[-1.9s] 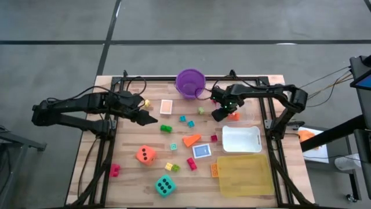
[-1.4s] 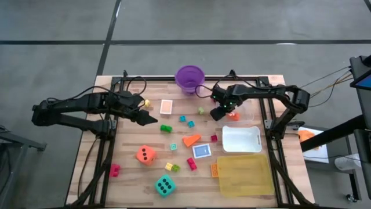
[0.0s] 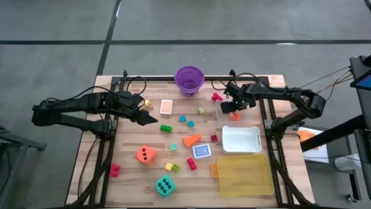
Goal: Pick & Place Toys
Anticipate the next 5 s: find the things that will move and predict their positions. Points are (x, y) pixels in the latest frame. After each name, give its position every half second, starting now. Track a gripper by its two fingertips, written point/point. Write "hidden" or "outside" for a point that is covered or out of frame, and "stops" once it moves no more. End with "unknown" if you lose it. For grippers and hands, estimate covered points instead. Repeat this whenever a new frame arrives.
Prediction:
robot's left gripper: (149, 118)/(157, 121) (149, 118)/(157, 121) (149, 118)/(157, 121) (148, 119)/(157, 121) (139, 133)/(149, 139) (135, 143)/(145, 153) (135, 146)/(145, 154) (139, 149)/(146, 155) (142, 153)/(148, 158) (144, 154)/(148, 157) (148, 156)/(150, 156)
robot's right gripper: (231, 110)/(235, 110) (232, 113)/(236, 112) (231, 114)/(237, 112) (229, 113)/(239, 110) (229, 107)/(238, 105) (227, 109)/(236, 106) (226, 113)/(234, 109) (226, 114)/(234, 110) (225, 114)/(234, 111) (225, 114)/(234, 111) (221, 116)/(228, 112)

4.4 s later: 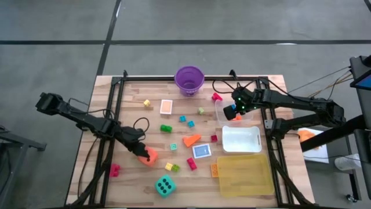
large orange die: (148, 156) (152, 157) (158, 154) (162, 149) (166, 145) (168, 141) (169, 140) (168, 143) (169, 142) (168, 142) (172, 145)
robot's left gripper: (143, 154)/(148, 157) (147, 156)/(149, 157) (155, 152)/(155, 152) (158, 147)/(158, 147) (158, 146)/(158, 146) (160, 141)/(160, 141) (161, 139)/(161, 139) (161, 139)/(161, 139) (162, 136)/(162, 136) stops
robot's right gripper: (225, 114)/(234, 111) (224, 115)/(232, 111) (207, 125)/(208, 116) (200, 129)/(202, 120) (184, 138)/(183, 127) (177, 141)/(176, 130) (173, 144)/(171, 133) (172, 146)/(171, 142) (173, 144)/(172, 140) (173, 143)/(172, 139) (178, 143)/(177, 140)

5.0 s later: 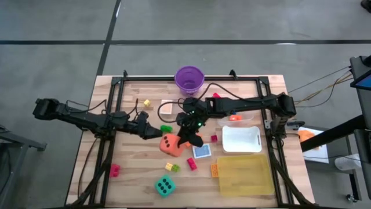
large orange die: (172, 145) (189, 134) (211, 130) (229, 132) (239, 132) (242, 135) (245, 135) stops
robot's right gripper: (178, 143)/(177, 140) (196, 134)/(195, 131) (217, 131)/(218, 128) (234, 132)/(235, 130) (243, 133)/(244, 130) (246, 135)/(247, 132) (249, 138)/(250, 135) (250, 138)/(251, 135) (250, 140)/(251, 137) stops

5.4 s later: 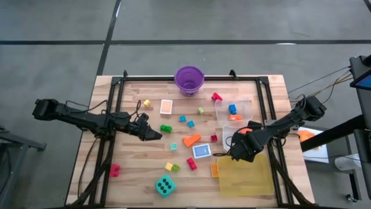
robot's left gripper: (161, 139)/(162, 137) (161, 139)/(162, 137) (160, 141)/(161, 139) (160, 141)/(161, 139) (159, 143)/(161, 140) (153, 139)/(157, 143) (142, 143)/(144, 152) (140, 145)/(141, 155) stops
robot's right gripper: (248, 142)/(249, 139) (247, 147)/(249, 140) (248, 148)/(251, 138) (246, 149)/(249, 139) (220, 144)/(221, 133) (205, 152)/(203, 141) (202, 155)/(201, 145) (203, 153)/(201, 143) (202, 153)/(201, 144) (202, 159)/(201, 149) (202, 161)/(201, 149)

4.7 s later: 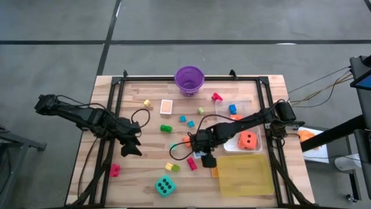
blue and white card box: (202, 151) (202, 151) (202, 151) (202, 151) (202, 150) (202, 149) (202, 147) (209, 158) (227, 170) hidden hidden
robot's left gripper: (140, 145)/(141, 155) (140, 146)/(141, 155) (140, 146)/(141, 155) (140, 146)/(141, 155) (140, 146)/(141, 155) (140, 146)/(141, 155) (140, 146)/(141, 155) (140, 146)/(141, 155) (141, 143)/(143, 152) (144, 139)/(148, 146) (144, 139)/(149, 146)
robot's right gripper: (202, 160)/(201, 150) (201, 163)/(200, 148) (201, 158)/(200, 143) (202, 158)/(200, 143) (205, 158)/(204, 145) (207, 155)/(207, 144) (206, 156)/(207, 144) (213, 167)/(214, 156) (232, 178)/(232, 165) (239, 178)/(238, 166) (237, 175)/(237, 163)

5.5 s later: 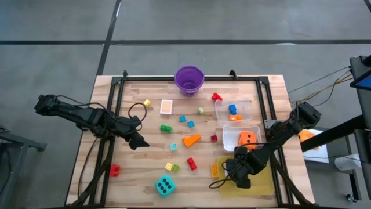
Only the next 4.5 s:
green block: (166, 128) (166, 128) (166, 128) (166, 128) (166, 128) (166, 128) (166, 128) (167, 128) (168, 131) (183, 129)
robot's left gripper: (144, 139)/(149, 146) (144, 139)/(149, 146) (144, 140)/(150, 145) (148, 135)/(156, 141) (154, 119)/(159, 129) (160, 120)/(160, 132) (165, 124)/(162, 136) (165, 125)/(164, 129) (164, 128)/(164, 132) (179, 131)/(179, 134)
robot's right gripper: (237, 176)/(236, 164) (237, 177)/(236, 163) (236, 176)/(236, 165) (233, 182)/(232, 170) (232, 178)/(232, 165) (223, 163)/(225, 151) (220, 160)/(223, 149) (219, 157)/(223, 146) (219, 157)/(222, 146) (213, 139)/(218, 127)

